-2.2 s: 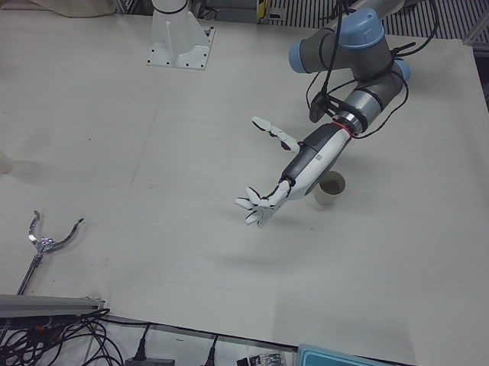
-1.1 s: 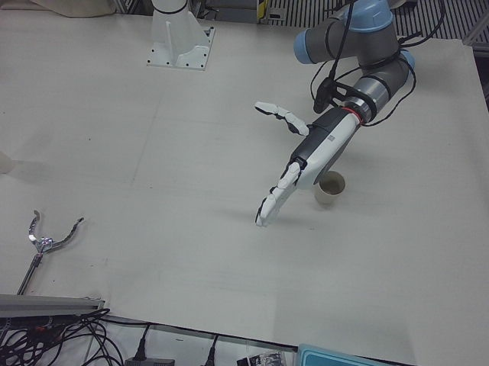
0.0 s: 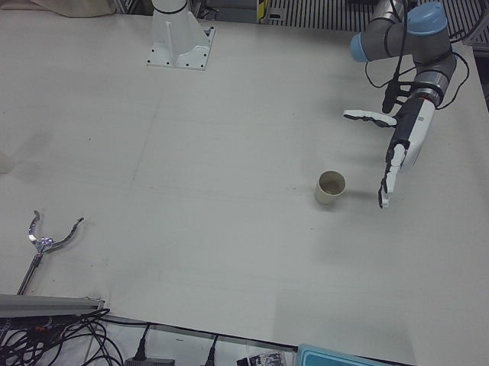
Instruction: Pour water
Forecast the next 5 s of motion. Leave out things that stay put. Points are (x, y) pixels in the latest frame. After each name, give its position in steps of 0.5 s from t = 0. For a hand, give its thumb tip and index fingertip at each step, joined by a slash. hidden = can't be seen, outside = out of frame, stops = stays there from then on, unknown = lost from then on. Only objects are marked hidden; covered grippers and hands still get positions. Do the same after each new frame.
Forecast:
right robot hand: (345, 114)/(383, 206) (346, 125)/(379, 207) (348, 136)/(375, 207) (348, 147)/(370, 208) (330, 156)/(347, 214) (323, 162)/(336, 216) (321, 166)/(331, 216) (320, 170)/(325, 216) (318, 172)/(321, 214) (319, 171)/(320, 206) (321, 171)/(322, 195)

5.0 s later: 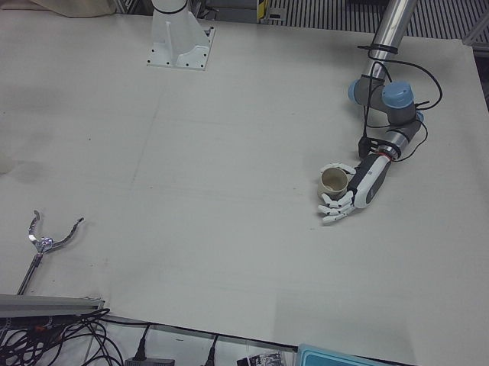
beige paper cup: (333, 184) (334, 183) (332, 182) (313, 173) (302, 167) (306, 166) (309, 165) (312, 166) (314, 167) (318, 167) (322, 166)
right robot hand: (321, 171)/(322, 195) (322, 172)/(322, 194) (320, 171)/(319, 193) (301, 161)/(300, 185) (289, 154)/(288, 179) (292, 153)/(292, 178) (295, 152)/(295, 178) (297, 153)/(297, 179) (300, 154)/(300, 180) (304, 154)/(304, 179) (308, 153)/(308, 179)

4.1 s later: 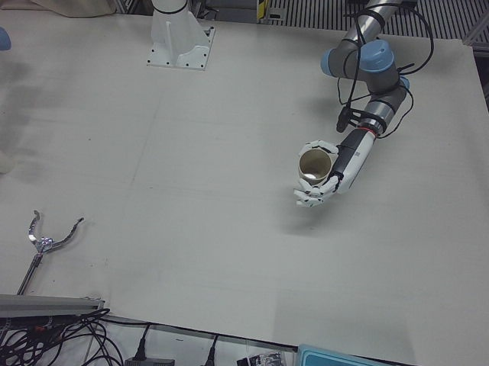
beige paper cup: (315, 167) (319, 166) (323, 166) (326, 165) (327, 165) (327, 165) (327, 166) (327, 167) (328, 168) stops
right robot hand: (300, 154)/(300, 180) (304, 154)/(304, 179) (309, 153)/(309, 178) (313, 153)/(313, 178) (313, 153)/(313, 178) (313, 153)/(313, 178) (313, 153)/(313, 178) (313, 154)/(313, 179) (315, 155)/(315, 181) stops

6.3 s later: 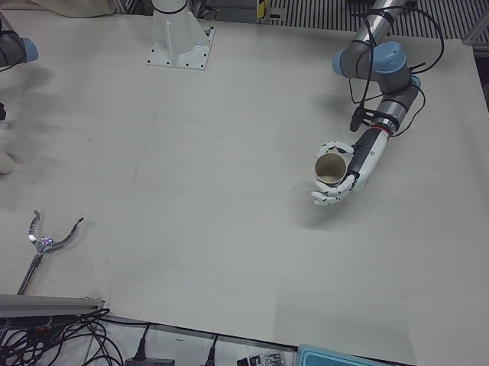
beige paper cup: (331, 169) (331, 170) (331, 170) (331, 170) (331, 170) (327, 169) (321, 167) (314, 165) (260, 151) (188, 133) (126, 118)
right robot hand: (318, 156)/(317, 182) (318, 156)/(317, 182) (318, 156)/(317, 182) (318, 156)/(317, 182) (319, 156)/(318, 182) (314, 154)/(313, 181) (308, 153)/(306, 179) (302, 151)/(299, 177) (252, 137)/(245, 162) (184, 117)/(172, 141) (127, 101)/(110, 125)

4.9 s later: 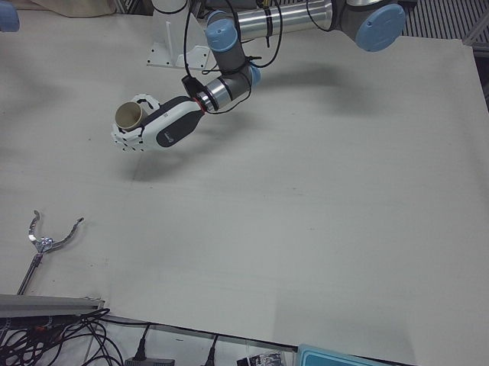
beige paper cup: (130, 118) (113, 115) (107, 114) (105, 114) (104, 114) (102, 114) (111, 121) (120, 129) (192, 151) (296, 177) (338, 178)
beige paper cup: hidden (1, 124) (2, 102) (7, 81) (17, 72) (27, 63) hidden hidden hidden hidden hidden
right robot hand: (131, 102)/(114, 125) (116, 98)/(97, 123) (110, 96)/(90, 122) (108, 96)/(88, 122) (107, 95)/(86, 121) (105, 95)/(84, 120) (113, 102)/(93, 129) (121, 109)/(102, 137) (187, 133)/(175, 163) (285, 161)/(282, 191) (325, 164)/(324, 192)
left robot hand: outside (7, 102)/(0, 122) (14, 85)/(0, 101) (25, 70)/(8, 82) (36, 68)/(24, 78) (47, 66)/(40, 73) outside outside outside outside outside

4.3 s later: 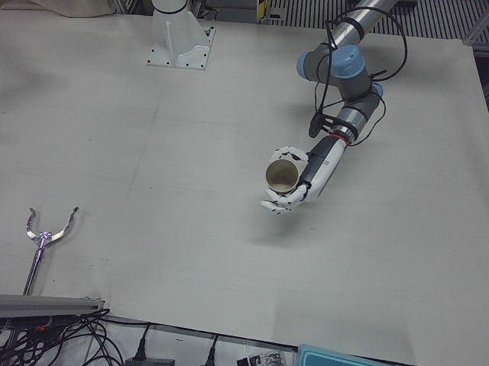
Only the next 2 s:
beige paper cup: (282, 176) (323, 177) (360, 178) (374, 178) (388, 177)
right robot hand: (270, 160)/(267, 191) (311, 163)/(309, 191) (346, 165)/(347, 192) (359, 164)/(362, 192) (372, 164)/(376, 191)

